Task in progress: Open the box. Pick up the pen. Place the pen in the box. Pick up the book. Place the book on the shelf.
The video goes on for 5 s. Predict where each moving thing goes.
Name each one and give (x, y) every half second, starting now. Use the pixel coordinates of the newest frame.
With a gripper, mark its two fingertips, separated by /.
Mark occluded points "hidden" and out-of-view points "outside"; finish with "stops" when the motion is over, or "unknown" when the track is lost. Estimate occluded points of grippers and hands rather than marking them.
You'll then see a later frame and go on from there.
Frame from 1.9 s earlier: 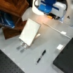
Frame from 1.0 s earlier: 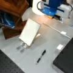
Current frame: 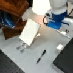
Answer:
gripper: (56, 28)/(66, 32) (55, 33)/(65, 36) (55, 40)/(64, 42) (55, 43)/(64, 44) (56, 48)/(63, 48) (57, 48)/(64, 48) (58, 48)/(66, 48) (59, 48)/(65, 48) (62, 48)/(62, 48) (62, 48)/(62, 48) (63, 46)/(64, 46)

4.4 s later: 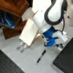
black box lid with white handle: (67, 59) (68, 59) (68, 59) (70, 60) hidden hidden hidden hidden hidden hidden hidden
gripper: (62, 48)/(62, 48) (62, 47)/(63, 47) (66, 45)/(67, 45) (69, 45)/(70, 45) outside outside outside outside outside outside (64, 49)/outside

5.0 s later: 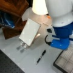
gripper: (64, 49)/outside (53, 45)/(66, 51) (41, 43)/(52, 48) (38, 45)/(49, 50) (36, 46)/(47, 46) (35, 49)/(46, 48) (36, 53)/(47, 51) (37, 55)/(47, 53) (38, 57)/(48, 55) (37, 58)/(47, 56) (37, 58)/(47, 57)

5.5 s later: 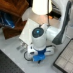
black pen: (41, 57) (42, 56) (43, 53) (48, 49) (52, 45) (59, 49) (67, 52) (72, 56) (72, 58) (72, 57) (72, 57)
gripper: (39, 58)/(44, 57) (41, 56)/(43, 56) (43, 52)/(44, 52) (45, 48)/(47, 48) (52, 45)/(53, 45) (62, 45)/(63, 46) (71, 47)/(72, 48) outside outside outside (71, 51)/outside

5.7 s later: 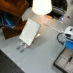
gripper: (70, 46)/outside (63, 39)/outside (56, 34)/(67, 38) (52, 28)/(63, 33) (48, 27)/(58, 32) (43, 27)/(51, 33) (38, 29)/(44, 34) (33, 26)/(39, 31) (33, 25)/(39, 30) (33, 25)/(39, 31) (34, 26)/(39, 31)

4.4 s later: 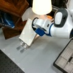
white spiral-bound book: (30, 32) (30, 32) (30, 32) (29, 31) (30, 31) (31, 30) (33, 29) (34, 26) (36, 24) (37, 18) (39, 10)
gripper: (33, 25)/(39, 31) (34, 26)/(39, 31) (36, 28)/(38, 30) (37, 29)/(37, 30) (36, 29)/(37, 29) (38, 27)/(38, 27) (39, 26)/(40, 27) (41, 24)/(42, 25) (43, 22)/(44, 22) (45, 17)/(45, 17) (46, 8)/(47, 9)

